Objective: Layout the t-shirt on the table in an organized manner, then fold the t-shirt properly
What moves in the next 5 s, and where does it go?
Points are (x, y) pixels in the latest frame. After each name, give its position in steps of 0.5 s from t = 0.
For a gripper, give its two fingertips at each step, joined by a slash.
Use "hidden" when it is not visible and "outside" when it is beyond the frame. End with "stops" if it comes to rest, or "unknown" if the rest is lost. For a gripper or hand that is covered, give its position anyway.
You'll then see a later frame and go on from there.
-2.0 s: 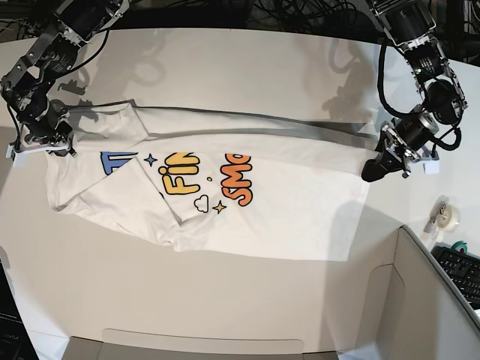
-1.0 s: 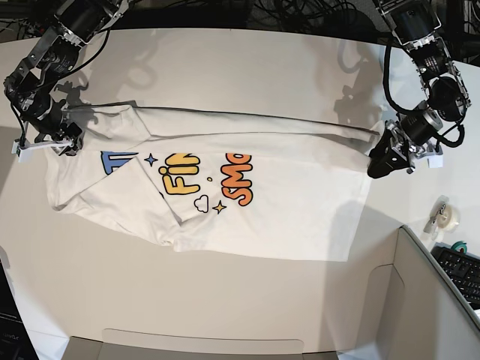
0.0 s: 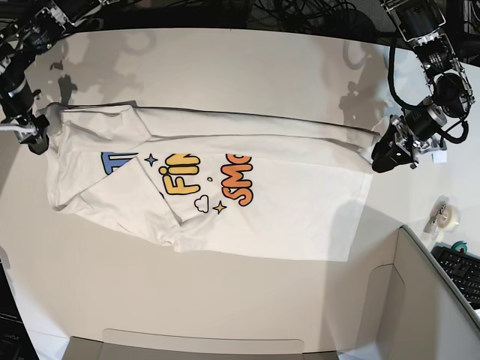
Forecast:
white printed t-shirt: (215, 181) (215, 181) (215, 181) (215, 181) (215, 181) (215, 181) (215, 181) (215, 181) (216, 177) (219, 167) (222, 157)
robot's left gripper: (376, 161)/(376, 169) (376, 160)/(376, 168) (375, 154)/(375, 163) (374, 149)/(374, 157) (391, 131)/(392, 143) (377, 120)/(377, 132) (374, 127)/(372, 139) (370, 134)/(368, 146) (366, 138)/(364, 147) (369, 133)/(369, 134) (378, 110)/(378, 111)
robot's right gripper: (49, 149)/(42, 137) (53, 108)/(55, 95) (54, 125)/(56, 112) (57, 126)/(58, 122) (64, 127)/(64, 127) (66, 130)/(66, 129) (67, 131)/(67, 130) (67, 131)/(67, 130) (67, 131)/(67, 130) (67, 121)/(67, 121) (56, 101)/(56, 100)

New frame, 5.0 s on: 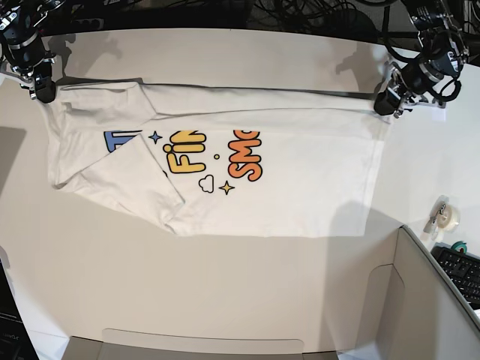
white printed t-shirt: (222, 157) (227, 135) (225, 126) (224, 123) (222, 119) stops
robot's left gripper: (378, 110)/(378, 111) (389, 91)/(389, 92) (384, 74)/(383, 75) (382, 69)/(382, 70) (379, 64)/(377, 69) (409, 70)/(408, 75) (422, 78)/(421, 83) (421, 82)/(421, 87) (417, 87)/(417, 92) stops
robot's right gripper: (56, 101)/(56, 100) (59, 80)/(59, 79) (59, 66)/(59, 66) (55, 56)/(55, 55) (54, 57)/(54, 49) (22, 61)/(21, 54) (14, 99)/(10, 92) (88, 132)/(79, 130) (71, 126)/(69, 120) (107, 113)/(106, 106) (51, 129)/(51, 121)

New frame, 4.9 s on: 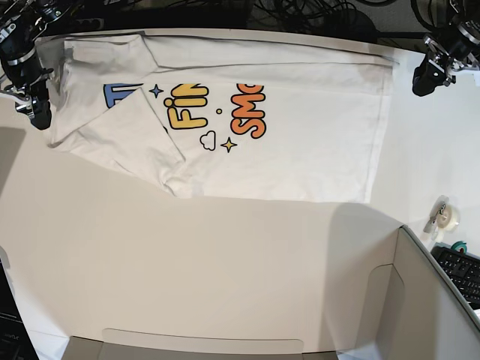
robot's left gripper: (416, 87)/(416, 92) (406, 86)/(405, 94) (406, 86)/(405, 95) (406, 92)/(406, 101) (406, 92)/(405, 100) (407, 97)/(406, 105) (416, 132)/(416, 140) (364, 181)/(363, 191) (379, 179)/(371, 186) (387, 179)/(379, 187) (363, 183)/(355, 191)
robot's right gripper: (52, 126)/(51, 118) (72, 144)/(72, 136) (60, 145)/(59, 138) (60, 154)/(58, 146) (76, 153)/(74, 145) (87, 152)/(85, 144) (97, 151)/(97, 151) (97, 146)/(97, 146) stops

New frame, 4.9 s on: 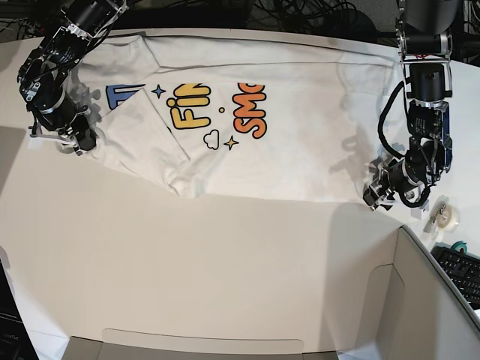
white printed t-shirt: (224, 116) (223, 116) (225, 116) (228, 116) (234, 115) (238, 115) stops
robot's left gripper: (365, 183)/(358, 191) (353, 186)/(345, 193) (350, 188)/(349, 189) (377, 193)/(376, 194) (389, 184)/(389, 185) (386, 182)/(386, 183) (384, 178)/(383, 179) (383, 178)/(383, 179) (382, 178)/(381, 178) (381, 178)/(381, 178) (383, 182)/(382, 183)
robot's right gripper: (98, 146)/(98, 146) (98, 146)/(98, 146) (99, 153)/(99, 153) (98, 155)/(98, 155) (98, 136)/(98, 136) (96, 162)/(94, 153) (95, 156)/(94, 144) (106, 167)/(105, 154) (126, 177)/(124, 164) (130, 167)/(130, 167) (126, 166)/(125, 165)

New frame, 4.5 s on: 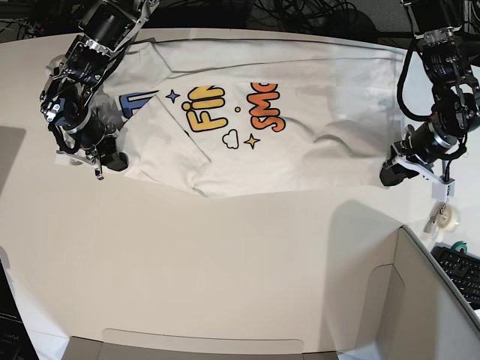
white printed t-shirt: (239, 114) (239, 114) (239, 115) (239, 115) (239, 108) (234, 99) (229, 92) (237, 99) (232, 96) stops
robot's left gripper: (382, 178)/(381, 178) (383, 183)/(382, 184) (383, 187)/(382, 187) (389, 190)/(388, 190) (388, 176)/(387, 176) (400, 164)/(399, 164) (395, 142)/(394, 142) (407, 164)/(406, 165) (382, 147)/(381, 147) (382, 157)/(381, 157) (383, 175)/(382, 175)
robot's right gripper: (130, 167)/(130, 167) (125, 164)/(124, 163) (113, 151)/(113, 151) (105, 143)/(105, 142) (99, 132)/(100, 131) (96, 116)/(96, 115) (96, 115)/(96, 115) (97, 115)/(97, 114) stops

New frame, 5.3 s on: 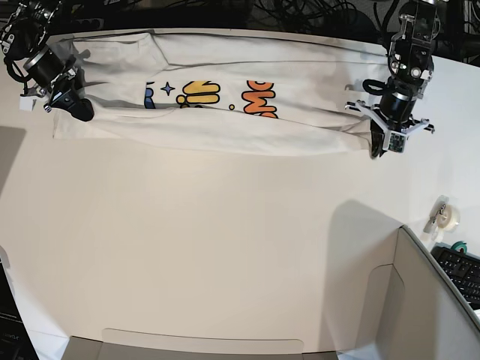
white printed t-shirt: (227, 94) (225, 89) (224, 86) (222, 83) stops
robot's left gripper: (375, 150)/(374, 149) (385, 144)/(384, 143) (396, 142)/(395, 142) (396, 139)/(394, 138) (387, 128)/(386, 127) (390, 117)/(389, 117) (390, 129)/(389, 129) (392, 123)/(385, 122) (390, 129)/(382, 128) (390, 129)/(383, 128) (428, 131)/(421, 133)
robot's right gripper: (96, 111)/(97, 111) (96, 111)/(97, 111) (92, 108)/(92, 107) (91, 111)/(91, 111) (91, 112)/(91, 112) (90, 111)/(90, 111) (90, 108)/(90, 107) (89, 110)/(90, 103) (81, 119)/(81, 111) (43, 121)/(44, 112) (27, 119)/(28, 110)

